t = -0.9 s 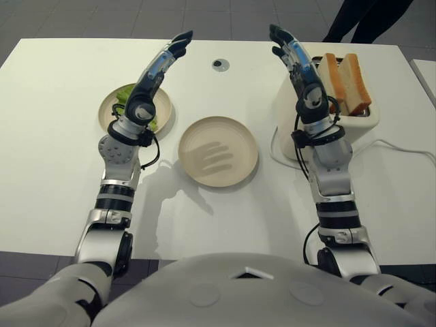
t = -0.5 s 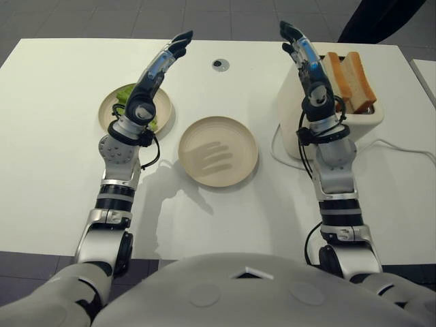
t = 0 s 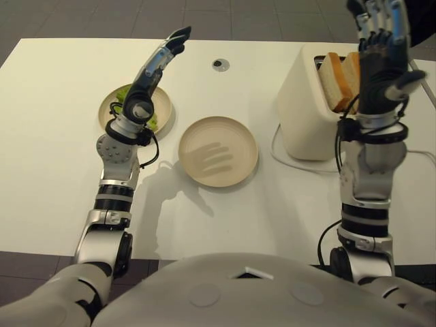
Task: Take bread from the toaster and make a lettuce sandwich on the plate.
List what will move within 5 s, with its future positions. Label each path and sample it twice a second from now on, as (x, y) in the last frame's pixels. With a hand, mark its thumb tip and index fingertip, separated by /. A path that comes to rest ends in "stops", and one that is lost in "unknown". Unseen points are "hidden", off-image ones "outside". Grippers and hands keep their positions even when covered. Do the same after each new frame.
slice of white bread: (356, 86) (356, 86) (362, 74) (369, 63) (364, 29) (228, 134) (222, 143) (217, 151) stops
slice of white bread: (334, 84) (334, 84) (334, 84) (334, 84) (335, 84) (335, 84) (335, 84) (338, 84) (339, 85) (335, 83) (341, 72)
green lettuce leaf: (136, 108) (136, 108) (136, 108) (136, 108) (138, 108) (135, 107) (155, 104) (189, 111) (224, 138) (221, 142) (219, 141)
left robot hand: (143, 114)/(190, 27) (161, 112)/(184, 35) (162, 111)/(184, 35) (163, 110)/(184, 35) (154, 111)/(138, 76) (155, 125)/(144, 102) (166, 116)/(164, 99) (188, 118)/(193, 106) (211, 154)/(219, 142) (211, 167)/(224, 138) (212, 160)/(228, 117)
right robot hand: (424, 74)/(394, 0) (385, 85)/(394, 46) (383, 76)/(397, 48) (381, 66)/(399, 50) (409, 27)/(419, 14) (240, 127)/(243, 111) (244, 132)/(241, 103) (267, 121)/(255, 74) (347, 71)/(355, 12) (343, 85)/(365, 41) (341, 75)/(360, 51)

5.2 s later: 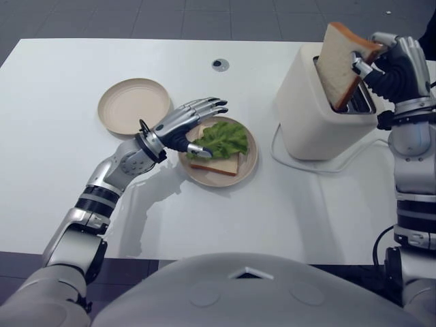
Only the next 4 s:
slice of white bread: (217, 151) (217, 151) (217, 151) (211, 154) (208, 149) (210, 149) (214, 135) (220, 114) (220, 114)
slice of white bread: (345, 65) (327, 47) (222, 134) (215, 143) (215, 140) (217, 140) (221, 126) (225, 107) (225, 107)
green lettuce leaf: (219, 141) (218, 142) (218, 142) (213, 144) (210, 139) (211, 141) (214, 128) (220, 110) (220, 110)
round beige plate: (218, 151) (218, 151) (218, 151) (212, 154) (209, 148) (211, 149) (215, 134) (222, 112) (222, 112)
left robot hand: (211, 155)/(228, 110) (171, 124)/(200, 39) (162, 162)/(221, 72) (189, 199)/(221, 163) (198, 188)/(217, 160) (183, 200)/(203, 180) (182, 185)/(188, 180) (154, 117)/(174, 78) (87, 86)/(129, 0)
right robot hand: (354, 55)/(371, 40) (353, 26)/(371, 9) (236, 115)/(245, 110) (228, 127)/(233, 119) (281, 112)/(271, 64) (271, 148)/(259, 109) (239, 177)/(235, 173) (277, 118)/(268, 80) (329, 97)/(309, 15)

